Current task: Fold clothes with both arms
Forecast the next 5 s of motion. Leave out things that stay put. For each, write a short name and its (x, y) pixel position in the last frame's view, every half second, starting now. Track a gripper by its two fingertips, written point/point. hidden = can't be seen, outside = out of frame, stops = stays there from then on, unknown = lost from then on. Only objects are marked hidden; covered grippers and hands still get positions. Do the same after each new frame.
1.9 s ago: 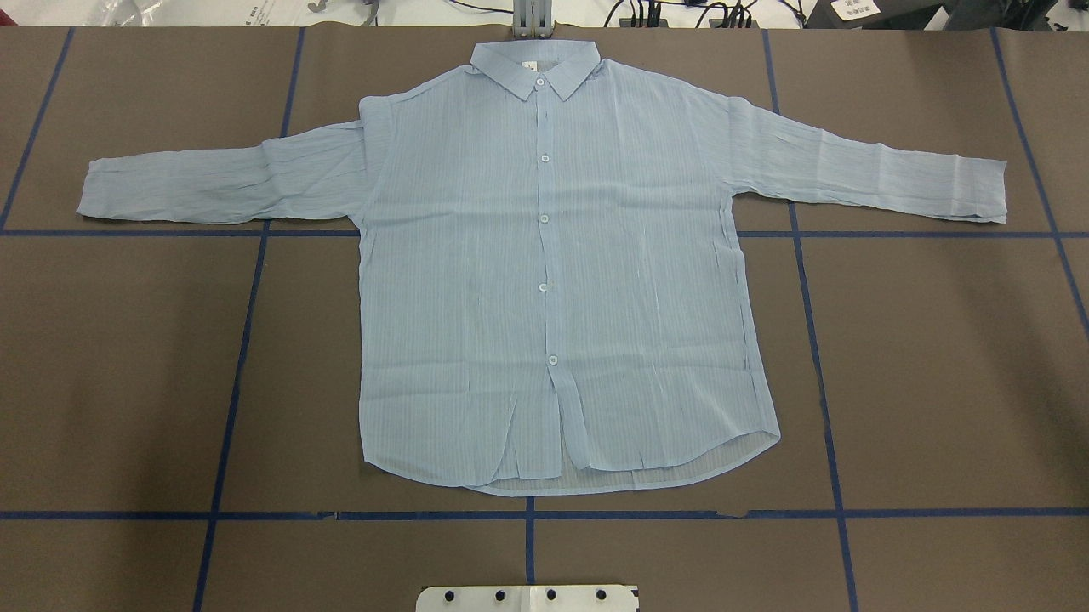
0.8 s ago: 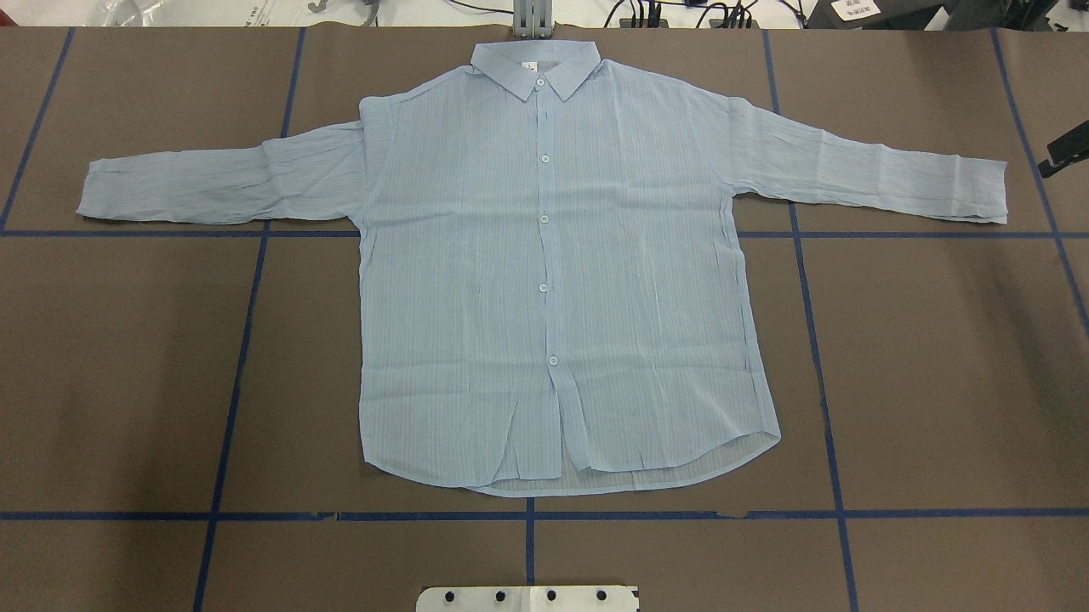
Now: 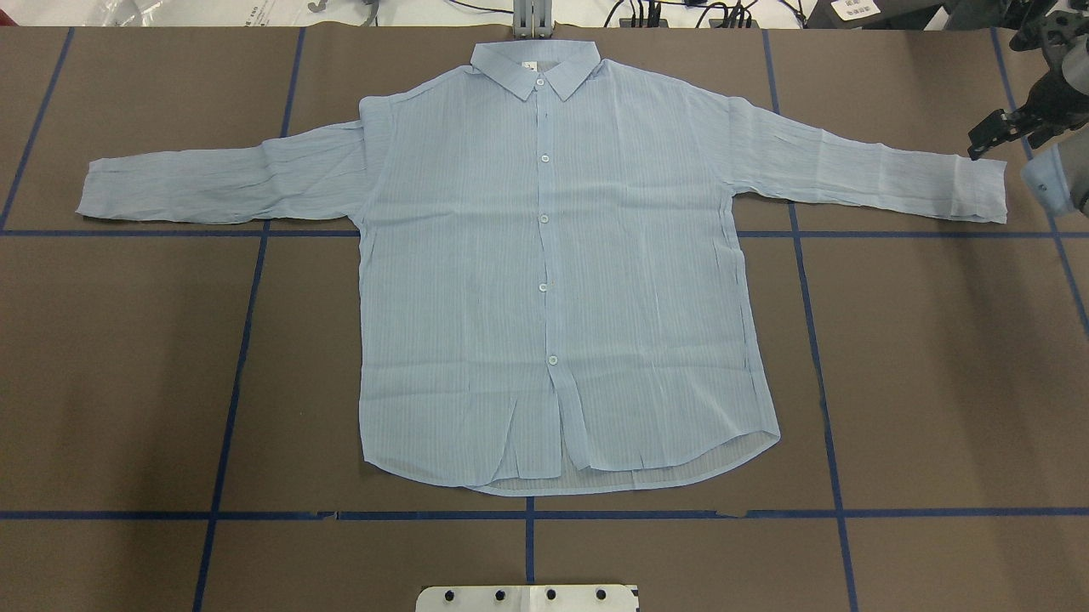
light blue button-up shirt: (551, 264) (551, 264) (551, 264) (551, 264) (551, 264) (551, 264) (551, 264) (551, 263) (551, 262) (539, 265) (529, 269)
robot's right gripper: (973, 155)/(1028, 144) (973, 162)/(1029, 150) (982, 167)/(1029, 157) (984, 165)/(1021, 158) (987, 164)/(1013, 160) (1002, 167)/(1002, 167) (1003, 161)/(1003, 161) (1011, 144)/(1011, 144) (970, 132)/(970, 132) (807, 139)/(807, 139) (614, 123)/(614, 123)

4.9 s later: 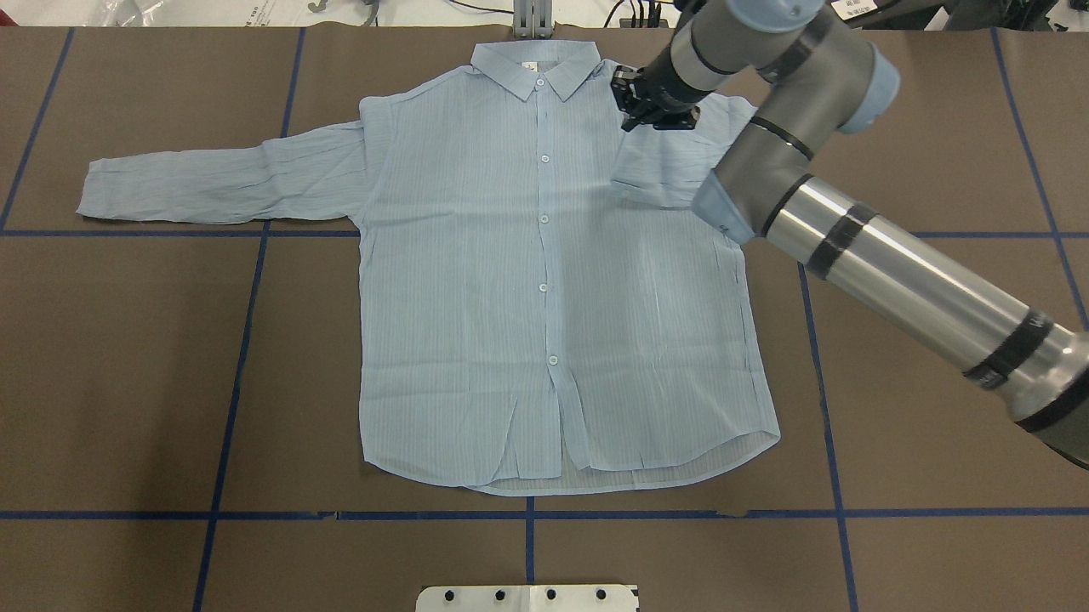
robot's left gripper: outside outside outside outside outside/(34, 177) (18, 162)/(70, 170) (42, 193)/(82, 191) (49, 220)/(86, 214) (66, 232)/(101, 227) (74, 230)/(108, 226) (58, 207)/(92, 202)
robot's right gripper: (630, 125)/(630, 125) (496, 109)/(496, 109) (455, 126)/(455, 126) (420, 138)/(432, 144) (372, 107)/(432, 136) (497, 126)/(559, 159) (625, 154)/(687, 181) (673, 168)/(734, 193) (681, 164)/(743, 189) (684, 158)/(746, 182) (677, 164)/(739, 188)

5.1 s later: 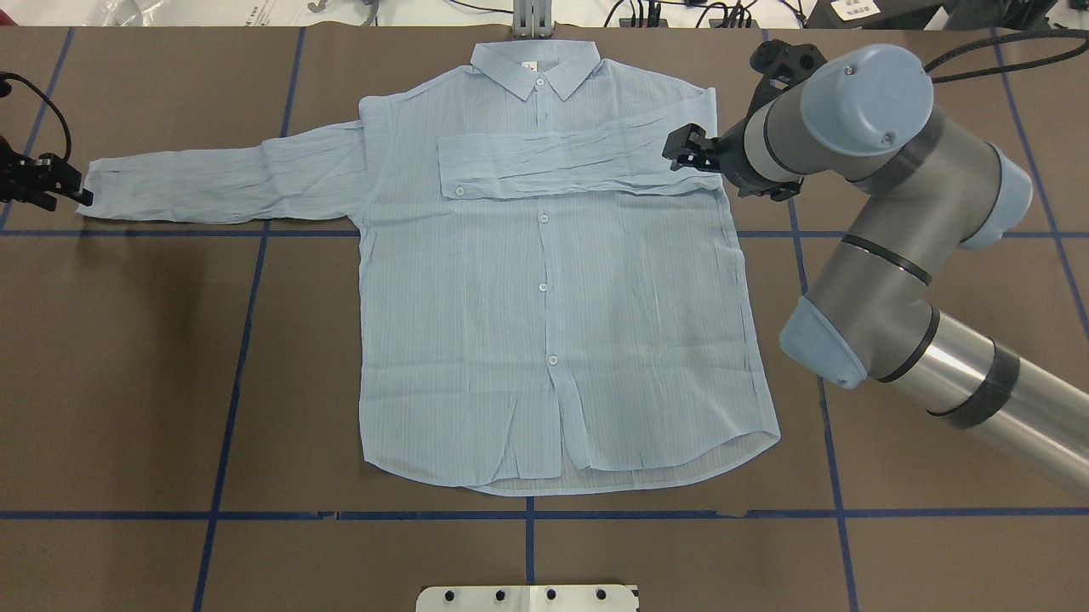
light blue button-up shirt: (521, 270) (521, 270) (521, 270) (521, 270) (521, 270) (521, 270) (521, 270) (522, 270) (528, 271) (539, 274) (550, 277)
robot's left gripper: (56, 205)/(90, 201) (49, 196)/(86, 192) (56, 199)/(91, 194) (58, 205)/(93, 200) (62, 207)/(92, 202) (63, 212)/(94, 207) (72, 216)/(98, 212) (93, 211)/(93, 211) (133, 180)/(133, 180) (264, 136)/(264, 136) (476, 138)/(476, 137)
robot's right gripper: (676, 165)/(738, 189) (674, 168)/(736, 191) (674, 170)/(736, 193) (673, 170)/(735, 193) (674, 169)/(735, 193) (674, 170)/(736, 193) (674, 169)/(736, 193) (674, 168)/(736, 192) (681, 171)/(743, 195) (719, 172)/(782, 193) (783, 166)/(848, 185)

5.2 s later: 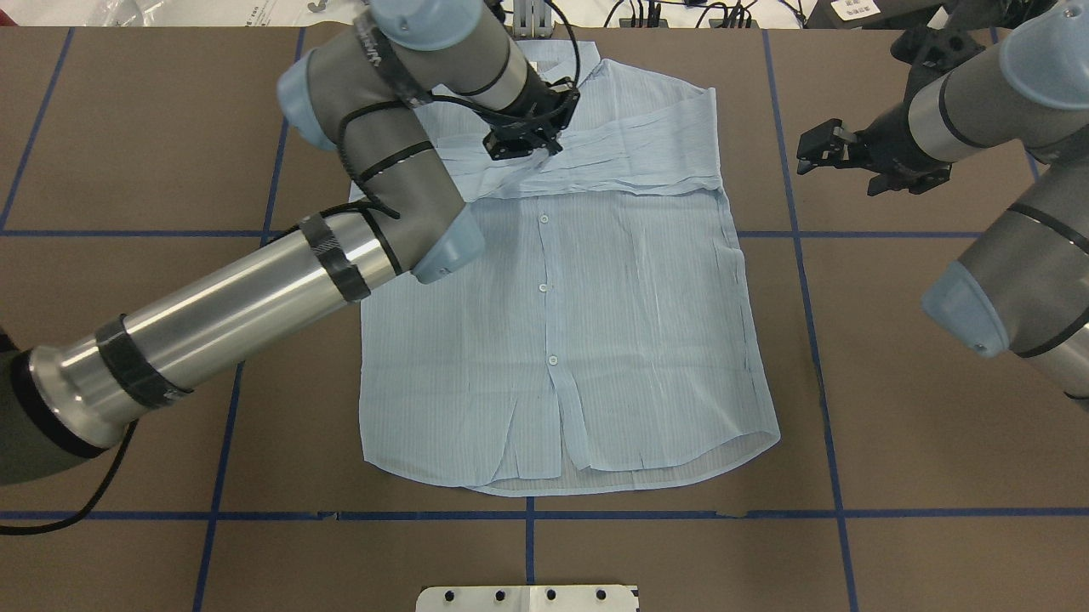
robot's left gripper: (557, 149)/(557, 148) (649, 160)/(649, 160) (664, 174)/(665, 173) (654, 181)/(706, 145) (518, 221)/(582, 186) (465, 226)/(528, 195) (463, 226)/(527, 196) (460, 226)/(523, 196) (455, 228)/(518, 198) (451, 230)/(514, 200) (446, 232)/(508, 203)
robot's right gripper: (801, 168)/(866, 187) (811, 172)/(876, 191) (812, 174)/(876, 193) (789, 187)/(852, 210) (713, 302)/(773, 334) (741, 397)/(794, 431) (745, 406)/(794, 437) (743, 408)/(785, 435) (753, 412)/(776, 427) (750, 408)/(784, 429) (755, 412)/(785, 430)

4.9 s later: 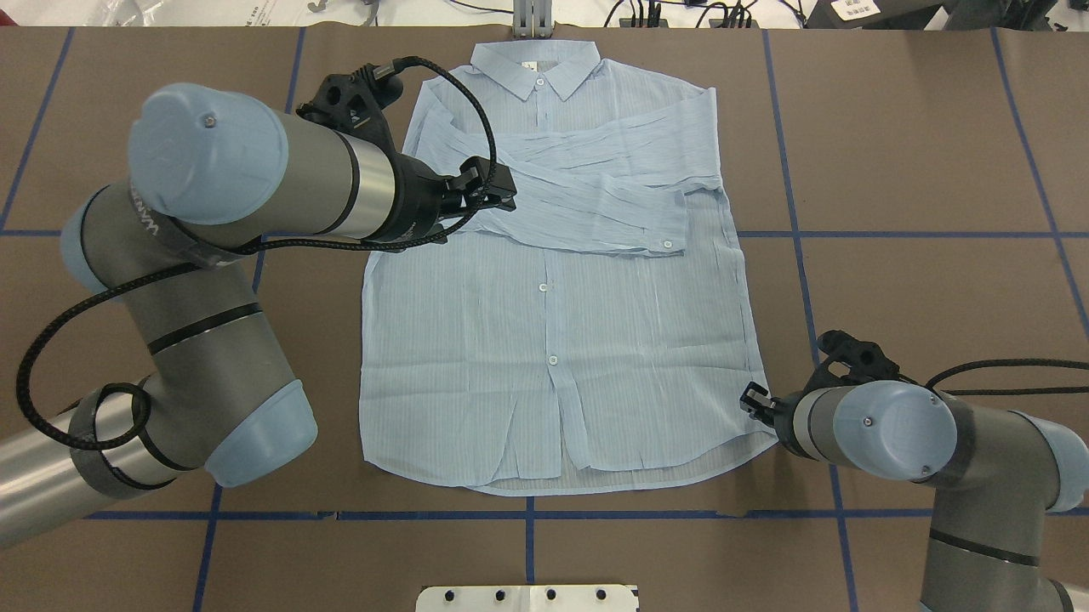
robot's left gripper: (447, 232)/(509, 203) (444, 233)/(506, 204) (442, 234)/(505, 205) (443, 234)/(505, 205) (436, 236)/(497, 206) (360, 318)/(418, 296) (328, 404)/(386, 383) (326, 428)/(384, 405) (329, 438)/(386, 413) stops
robot's right gripper: (754, 411)/(785, 430) (756, 414)/(783, 431) (754, 414)/(785, 434) (758, 418)/(782, 433) (768, 425)/(768, 425) (780, 431)/(780, 431) (781, 431)/(781, 431) (779, 431)/(781, 432) (760, 422)/(801, 446) (742, 415)/(800, 447) (747, 418)/(796, 444)

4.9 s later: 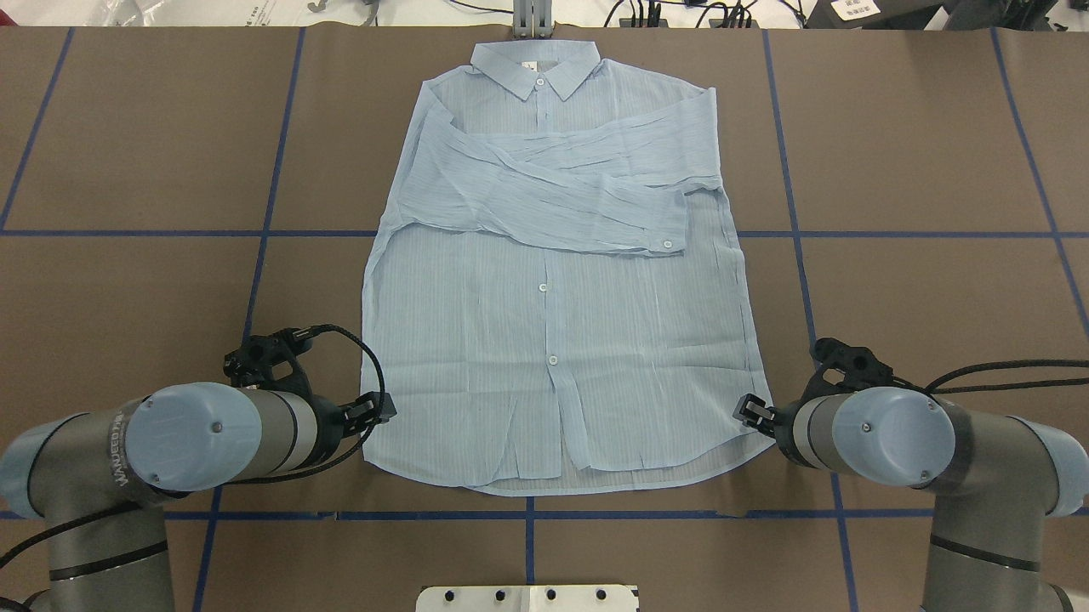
light blue button-up shirt: (561, 284) (561, 284) (561, 284) (561, 284) (561, 284) (561, 284) (561, 284) (562, 287) (567, 312) (572, 320) (567, 248)
robot's left gripper: (326, 439)/(383, 414) (324, 439)/(381, 414) (324, 439)/(381, 414) (327, 463)/(382, 438) (340, 474)/(388, 453) (362, 469)/(401, 452) (368, 454)/(386, 446) (372, 452)/(372, 452) (377, 501)/(377, 501) (371, 428)/(371, 428) (363, 253)/(363, 253)
robot's right gripper: (747, 418)/(796, 444) (755, 421)/(786, 437) (770, 427)/(770, 428) (777, 428)/(778, 428) (779, 428)/(779, 428) (779, 426)/(780, 427) (780, 425)/(780, 425) (777, 424)/(777, 424) (801, 460)/(801, 460) (800, 421)/(800, 421) (757, 273)/(757, 274)

